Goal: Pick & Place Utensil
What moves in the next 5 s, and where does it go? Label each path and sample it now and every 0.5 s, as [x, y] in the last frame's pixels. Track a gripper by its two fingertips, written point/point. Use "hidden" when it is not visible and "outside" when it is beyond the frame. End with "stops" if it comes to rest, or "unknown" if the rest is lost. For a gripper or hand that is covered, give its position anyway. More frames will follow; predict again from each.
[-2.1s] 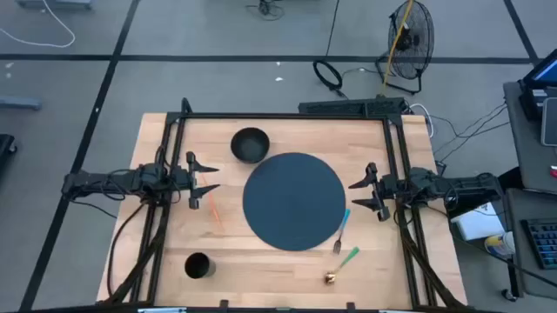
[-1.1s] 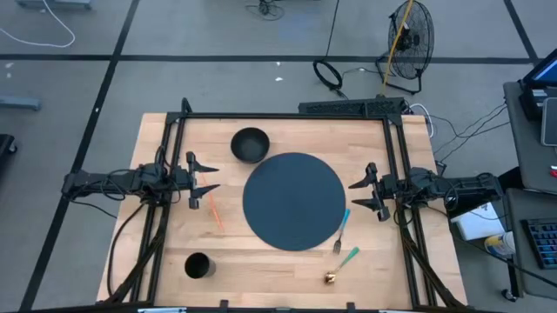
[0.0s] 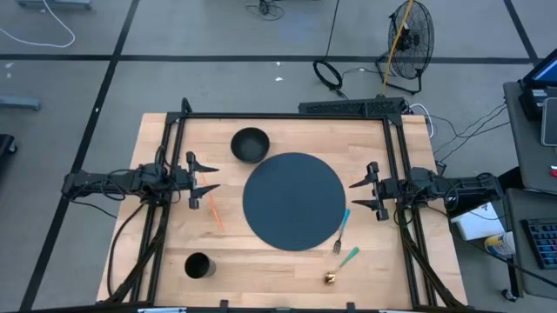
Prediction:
robot's left gripper: [220, 171]/[221, 185] [220, 171]/[221, 185] [219, 171]/[220, 185] [218, 170]/[218, 184] [219, 169]/[219, 182] [213, 159]/[214, 173] [208, 138]/[217, 149] [238, 140]/[245, 152] [245, 136]/[249, 149] [237, 139]/[240, 152] [244, 152]/[244, 165]
robot's right gripper: [352, 201]/[349, 188] [356, 197]/[352, 185] [358, 193]/[355, 181] [356, 189]/[353, 178] [351, 196]/[348, 184] stops

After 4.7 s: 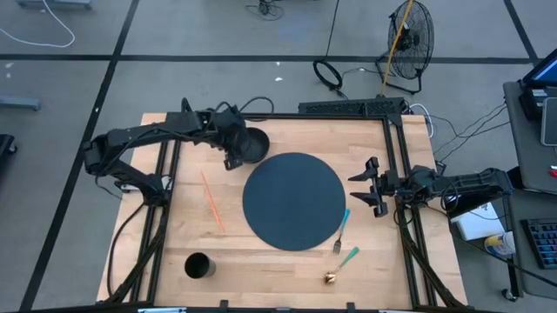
black bowl: [250, 145] [250, 145] [250, 145] [250, 145] [248, 147] [247, 149] [246, 148] [246, 145] [253, 157] [267, 170] [277, 185]
robot's left gripper: [239, 143]/[242, 155] [237, 145]/[240, 157] [225, 133]/[235, 138] [229, 140]/[236, 145] [233, 143]/[233, 143] [233, 142]/[233, 143] [232, 141]/[233, 141] [233, 134]/[233, 134] [244, 148]/[244, 148] [261, 154]/[261, 154] [272, 169]/[272, 169]

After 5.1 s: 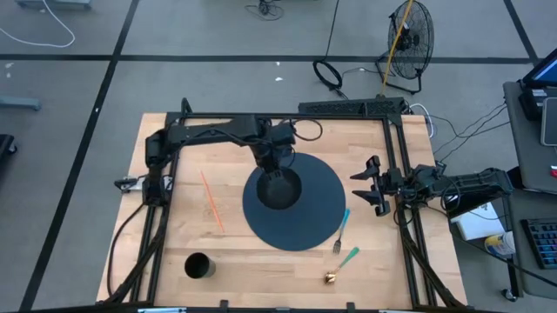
robot's left gripper: [272, 171]/[272, 171] [283, 173]/[283, 173] [274, 179]/[274, 179] [273, 181]/[273, 181] [273, 180]/[273, 182] [273, 179]/[274, 182] [273, 173]/[276, 183] [253, 130]/[258, 146] [233, 137]/[239, 153] [236, 141]/[241, 156] [236, 141]/[241, 156]
robot's right gripper: [352, 191]/[350, 179] [351, 193]/[349, 180] [350, 193]/[348, 180] [350, 193]/[348, 180] [350, 193]/[348, 180] [350, 193]/[348, 180] [350, 193]/[348, 180] [349, 194]/[347, 182] [342, 194]/[340, 183] [332, 198]/[335, 187] [345, 219]/[350, 210]

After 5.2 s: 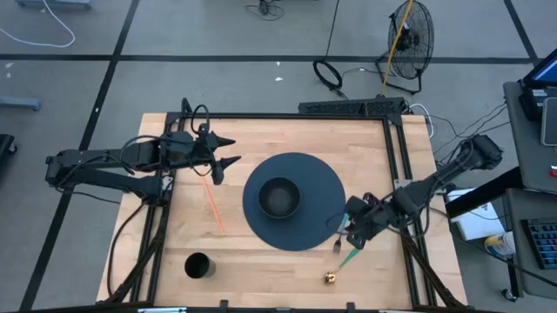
blue-handled fork: [342, 231] [342, 231] [342, 231] [342, 231] [340, 230] [339, 230] [338, 230] [337, 234] [346, 235] [348, 228] [349, 222]
robot's right gripper: [344, 229]/[348, 221] [342, 228]/[348, 223] [341, 233]/[349, 226] [338, 233]/[347, 228] [339, 231]/[347, 227] [336, 235]/[342, 232] [336, 233]/[343, 230] [337, 236]/[342, 233] [357, 234]/[362, 231] [350, 224]/[356, 221] [353, 220]/[359, 217]

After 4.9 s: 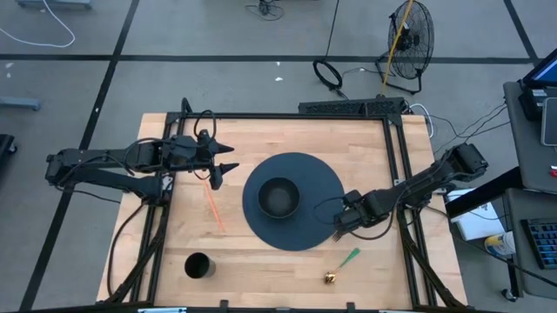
blue-handled fork: [349, 222] [349, 222] [349, 222] [349, 222] [349, 222] [349, 222] [349, 222] [350, 223] [355, 228] [358, 231] [359, 232]
robot's right gripper: [353, 219]/[358, 217] [351, 223]/[356, 221] [344, 221]/[354, 215] [336, 220]/[350, 219] [341, 219]/[355, 222] [346, 223]/[360, 227] [352, 225]/[367, 229] [355, 227]/[370, 230] [360, 231]/[371, 232] [364, 230]/[370, 230] [365, 228]/[367, 228]

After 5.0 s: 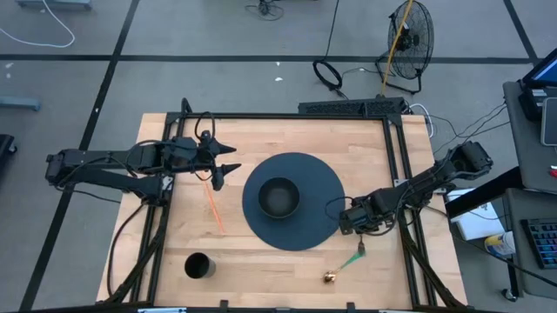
blue-handled fork: [359, 232] [361, 233] [361, 233] [361, 233] [362, 231] [361, 219] [360, 217] [355, 211] [339, 201] [323, 190] [305, 182]
robot's left gripper: [237, 150]/[241, 164] [237, 149]/[242, 163] [238, 148]/[243, 162] [238, 148]/[243, 162] [238, 148]/[243, 162] [239, 146]/[244, 160] [239, 146]/[244, 160] [239, 146]/[244, 160] [239, 145]/[244, 159] [239, 144]/[245, 158] [247, 157]/[248, 173]
robot's right gripper: [365, 228]/[367, 227] [367, 226]/[369, 225] [367, 226]/[368, 226] [367, 224]/[367, 224] [365, 222]/[365, 222] [361, 215]/[361, 215] [361, 214]/[361, 214] [355, 212]/[355, 212] [337, 200]/[337, 200] [319, 188]/[319, 188] [303, 173]/[303, 173]

